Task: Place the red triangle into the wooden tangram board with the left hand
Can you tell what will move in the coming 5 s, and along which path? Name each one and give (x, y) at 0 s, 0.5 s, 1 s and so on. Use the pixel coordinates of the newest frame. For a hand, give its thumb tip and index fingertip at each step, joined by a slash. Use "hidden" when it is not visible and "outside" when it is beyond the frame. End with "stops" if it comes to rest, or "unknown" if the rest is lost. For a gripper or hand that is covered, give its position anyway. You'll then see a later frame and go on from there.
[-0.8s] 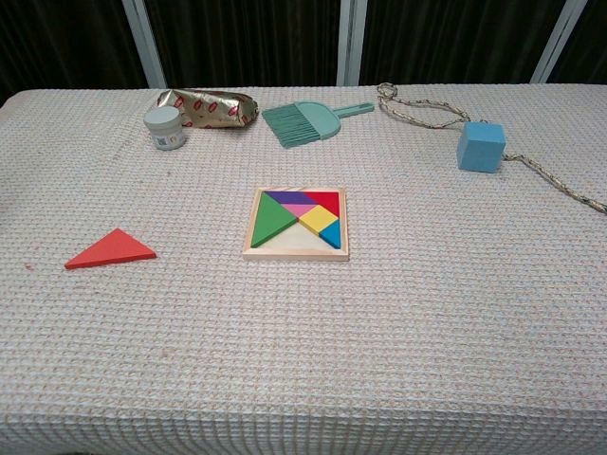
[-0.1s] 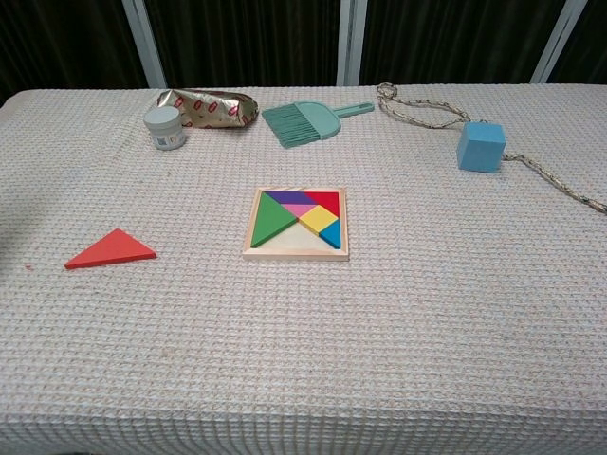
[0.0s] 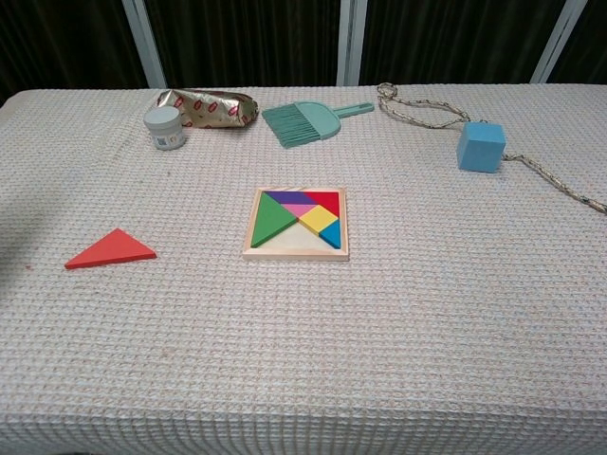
large red triangle: (113, 250) (113, 250) (113, 250) (113, 250) (114, 246) (116, 244) (117, 243) (156, 231) (221, 229) (274, 228) (287, 229)
left robot hand: outside (74, 267)/(105, 190) (91, 269)/(113, 206) (105, 270)/(120, 219) (104, 261)/(116, 224) (109, 259)/(124, 221) (111, 257)/(125, 220) (149, 246)/(162, 208) (212, 243)/(223, 207) (266, 242)/(272, 206) (264, 234)/(271, 197)

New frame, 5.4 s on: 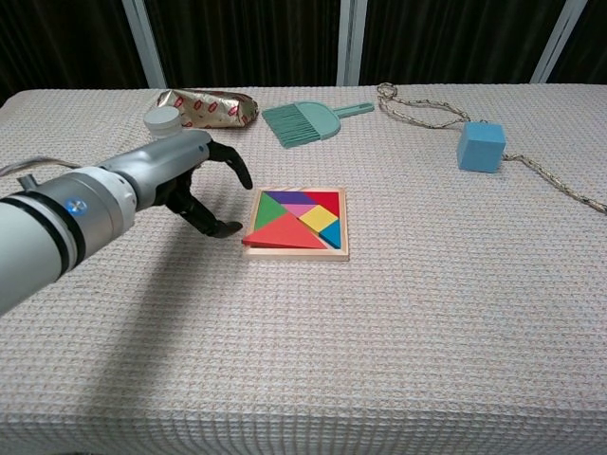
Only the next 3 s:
large red triangle: (285, 234) (285, 234) (291, 236) (295, 237) (299, 239) (302, 240) (304, 242)
left robot hand: (241, 226)/(249, 188) (229, 246)/(238, 222) (241, 260)/(251, 237) (249, 261)/(261, 237) (256, 260)/(268, 234) (256, 264)/(268, 237) (260, 264)/(272, 238)

